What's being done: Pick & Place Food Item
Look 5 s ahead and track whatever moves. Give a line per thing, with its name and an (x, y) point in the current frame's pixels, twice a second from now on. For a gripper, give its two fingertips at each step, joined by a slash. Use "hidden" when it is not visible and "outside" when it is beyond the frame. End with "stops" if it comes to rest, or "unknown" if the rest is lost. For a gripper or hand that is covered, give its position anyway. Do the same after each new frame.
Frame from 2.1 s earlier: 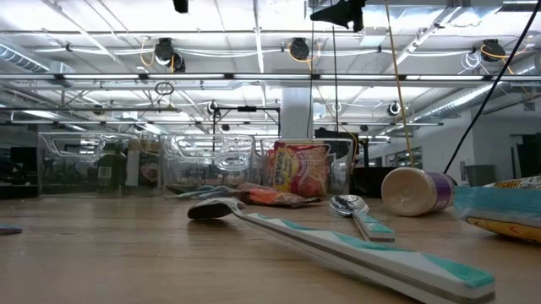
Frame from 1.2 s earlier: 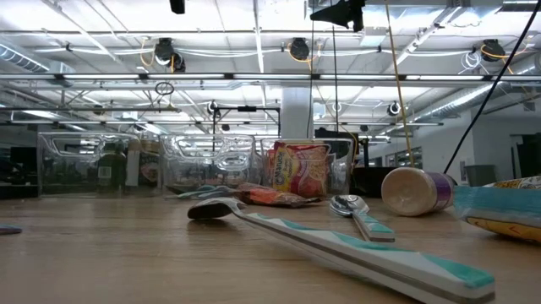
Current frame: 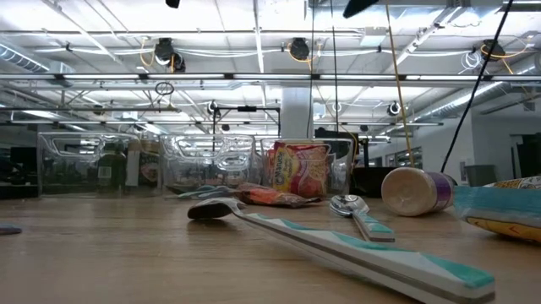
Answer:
robot's left gripper: outside outside (202, 6)/outside (184, 14)/outside (60, 41)/(76, 3) outside/(11, 38) outside outside outside outside outside
robot's right gripper: outside/(346, 19) (349, 10)/(330, 23) (322, 3)/(312, 16) (324, 5)/(315, 16) (323, 5)/(316, 19) (316, 3)/(309, 33) (344, 16)/(333, 51) (363, 20)/(351, 57) (364, 13)/(352, 53) (368, 5)/(354, 48) (368, 5)/(354, 49)

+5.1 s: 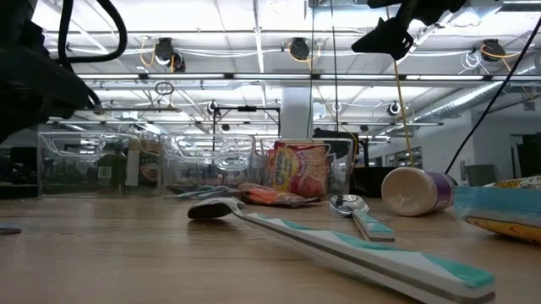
small spice jar with orange label: hidden hidden hidden (57, 72) (71, 81) (85, 91) (90, 109) (99, 121) (102, 130) (95, 144) (93, 153)
robot's left gripper: outside outside (8, 80)/(38, 74) (34, 84)/(57, 81) (64, 97)/(85, 95) (69, 102)/(88, 100) (71, 109)/(91, 109) (97, 132)/(115, 132) (89, 136)/(107, 138) (83, 151)/(102, 152) (82, 161)/(102, 161)
robot's right gripper: (368, 5)/(354, 48) (364, 11)/(352, 50) (358, 0)/(346, 42) outside/(343, 37) outside/(343, 40) (345, 5)/(342, 45) (345, 5)/(342, 45) (346, 8)/(344, 48) (349, 15)/(347, 54) (349, 16)/(347, 54) (342, 32)/(344, 68)

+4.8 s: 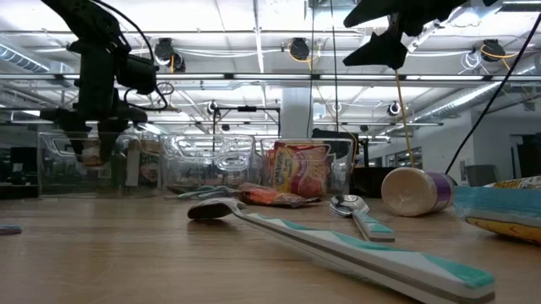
small spice jar with orange label: (93, 151) (92, 154) (92, 160) (97, 162) (98, 162) (101, 168) (102, 169) (95, 175) (89, 180) stops
robot's left gripper: (83, 160)/(102, 161) (81, 161)/(100, 162) (80, 168)/(100, 169) (85, 170)/(105, 170) (85, 169)/(104, 171) (86, 175)/(106, 176) (86, 175)/(106, 177) (77, 175)/(100, 178) (78, 175)/(102, 178) (76, 175)/(107, 178) (85, 162)/(115, 165)

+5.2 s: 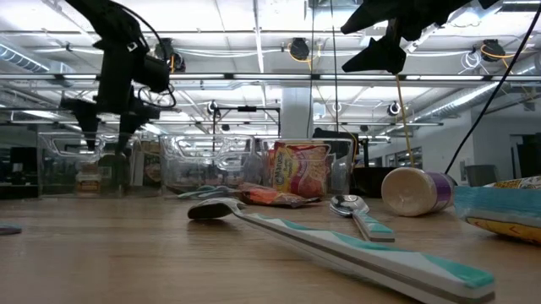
robot's left gripper: (89, 150)/(118, 153) (120, 109)/(147, 104) (242, 2)/outside outside outside outside outside outside outside outside outside
robot's right gripper: (342, 32)/(344, 69) (333, 23)/(336, 59) (329, 14)/(332, 53) (328, 11)/(332, 52) outside/(332, 32) outside outside/(380, 4) outside/(370, 9) outside outside outside

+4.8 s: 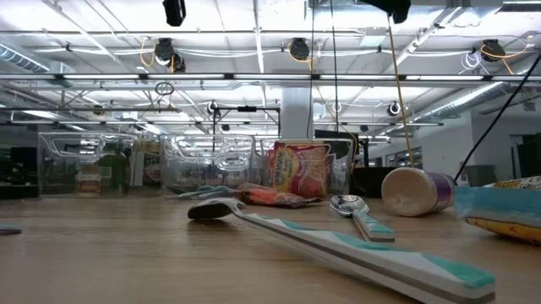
robot's left gripper: outside outside outside outside outside (232, 16)/outside (194, 76)/(214, 2) (166, 72)/outside (145, 19)/outside outside (106, 6)/outside
robot's right gripper: outside outside/(344, 6) outside/(339, 17) (338, 0)/(330, 25) (398, 20)/(366, 48) (393, 16)/(365, 48) (393, 34)/(372, 68) outside/(359, 41) outside/(343, 21) outside/(347, 10) outside/(345, 17)

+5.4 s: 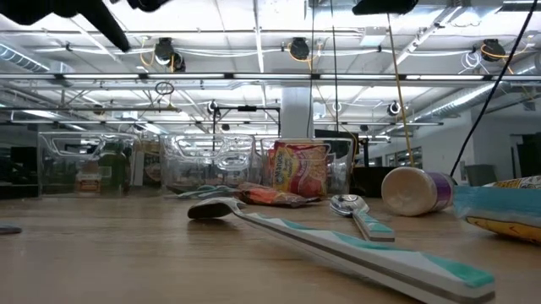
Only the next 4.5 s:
utensil with teal and white handle: (341, 248) (341, 248) (341, 248) (341, 248) (341, 248) (329, 250) (279, 240) (289, 161) hidden hidden
robot's left gripper: (133, 45)/outside (209, 100)/(293, 79) (193, 167)/(285, 155) (197, 217)/(284, 206) (196, 218)/(279, 208) (207, 216)/(246, 213) (225, 215)/(233, 214) (245, 171)/(251, 170) (281, 33)/(283, 32) outside
robot's right gripper: outside/(355, 13) outside outside outside/(398, 7) outside/(398, 7) outside/(400, 4) outside/(400, 4) outside/(400, 4) outside outside

